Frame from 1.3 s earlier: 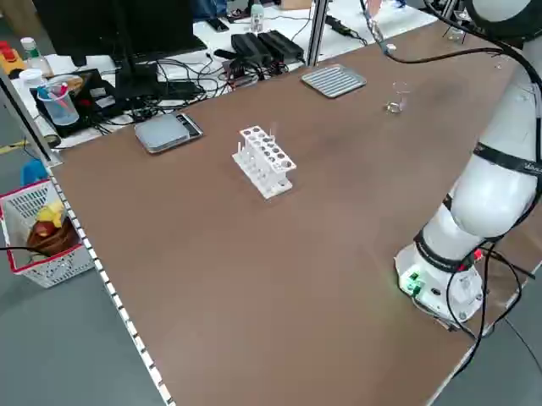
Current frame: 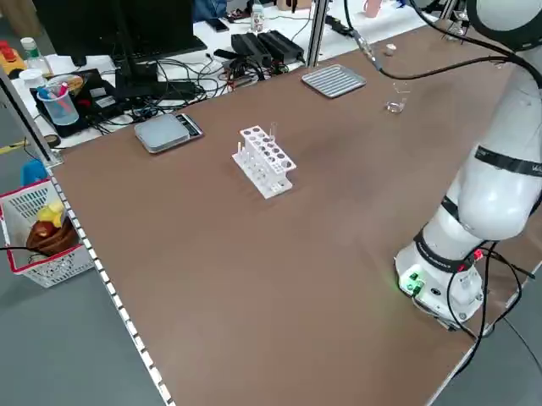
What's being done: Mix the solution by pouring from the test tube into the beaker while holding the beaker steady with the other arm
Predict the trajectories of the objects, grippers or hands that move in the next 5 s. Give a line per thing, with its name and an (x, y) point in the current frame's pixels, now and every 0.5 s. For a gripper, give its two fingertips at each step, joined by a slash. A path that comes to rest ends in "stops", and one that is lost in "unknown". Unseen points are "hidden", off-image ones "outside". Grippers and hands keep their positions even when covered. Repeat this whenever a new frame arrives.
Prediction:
left gripper: outside outside outside (269, 41)/(286, 54) (268, 65)/(284, 79) (267, 87)/(282, 102) (265, 96)/(280, 110) (264, 105)/(279, 119) (265, 114)/(279, 128) (266, 118)/(280, 131) (266, 121)/(280, 135)
right gripper: outside outside outside outside outside (404, 66)/(419, 76) (402, 75)/(416, 85) (400, 84)/(414, 94) (398, 85)/(412, 96) (397, 88)/(411, 98) (395, 90)/(410, 100)

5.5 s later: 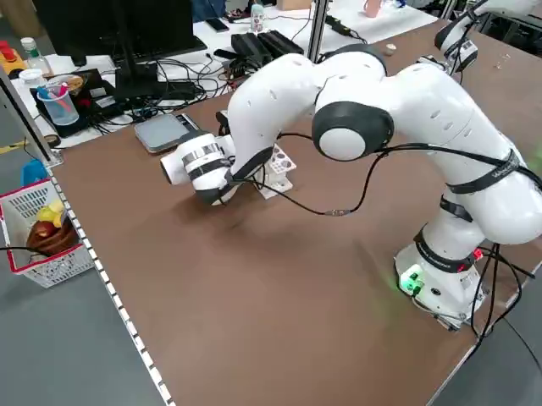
left gripper: (266, 124)/(280, 137) (268, 126)/(278, 135) (269, 128)/(276, 133) (270, 128)/(275, 133) (270, 126)/(275, 130) (270, 119)/(275, 124) (271, 111)/(276, 115) (273, 100)/(278, 104) (276, 88)/(281, 92) (281, 74)/(287, 78) (287, 59)/(292, 63)

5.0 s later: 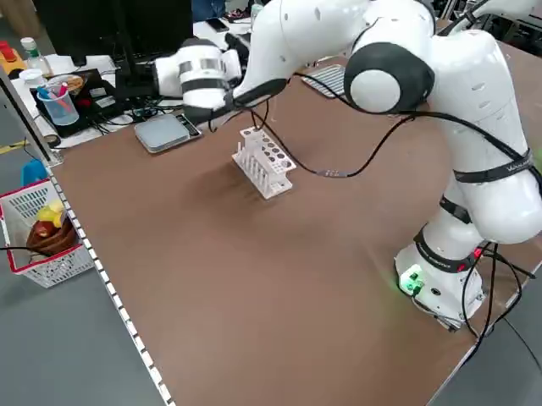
clear glass test tube: hidden hidden (324, 72) (343, 78) (359, 81) (371, 81) (374, 86) (378, 91) stops
left gripper: (287, 59)/(292, 63) (308, 58)/(313, 62) (329, 60)/(334, 63) (348, 65)/(353, 69) (365, 69)/(370, 72) (377, 71)/(382, 74) (381, 77)/(386, 80) (385, 83)/(390, 86) (386, 84)/(391, 88) stops

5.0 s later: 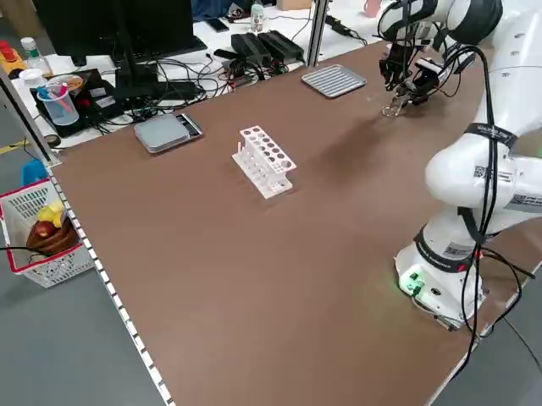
clear glass test tube: (379, 94) (379, 93) (379, 93) (380, 91) (381, 88) (382, 85) (383, 83) (377, 76) (369, 67) (339, 53) (306, 60)
left gripper: (387, 86)/(391, 90) (386, 87)/(390, 91) (386, 88)/(389, 92) (386, 87)/(389, 92) (386, 85)/(389, 91) (387, 83)/(389, 90) (388, 82)/(389, 88) (382, 73)/(385, 80) (376, 64)/(379, 70) (347, 47)/(351, 51) (313, 49)/(318, 53)
right gripper: (392, 98)/(402, 107) (392, 98)/(402, 107) (392, 98)/(402, 107) (392, 98)/(402, 107) (392, 98)/(402, 107) (392, 98)/(402, 107) (392, 98)/(402, 107) (392, 98)/(402, 107) (392, 98)/(402, 107) (391, 93)/(407, 103) (391, 85)/(409, 96)

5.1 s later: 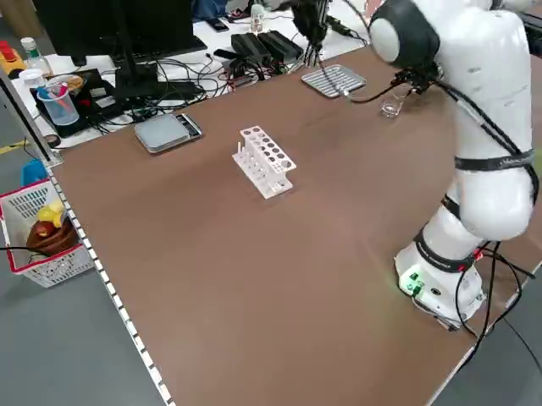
left gripper: (307, 51)/(312, 54) (291, 62)/(297, 65) (279, 72)/(284, 77) (275, 84)/(280, 88) (272, 95)/(277, 99) (271, 101)/(276, 106) (271, 105)/(276, 109) (271, 107)/(276, 111) (271, 109)/(276, 113) (271, 111)/(276, 116) (271, 114)/(276, 118)
right gripper: (391, 84)/(409, 95) (401, 64)/(418, 75) (407, 46)/(424, 56) (402, 34)/(416, 42) (397, 22)/(407, 28) outside outside outside outside outside outside

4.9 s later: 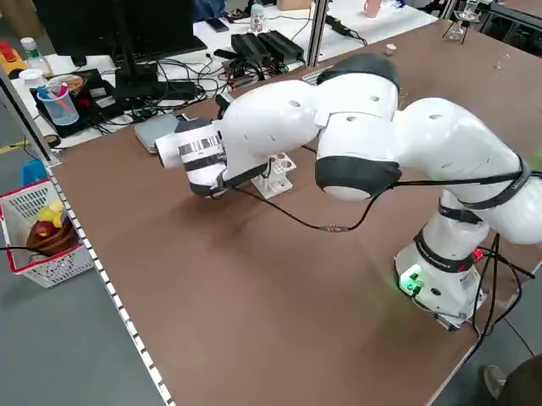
left gripper: (271, 113)/(276, 118) (271, 115)/(276, 120) (270, 118)/(275, 122) (268, 120)/(277, 127) (267, 122)/(278, 132) (265, 124)/(279, 137) (267, 92)/(283, 106) (269, 60)/(286, 74) (268, 39)/(294, 45) outside outside

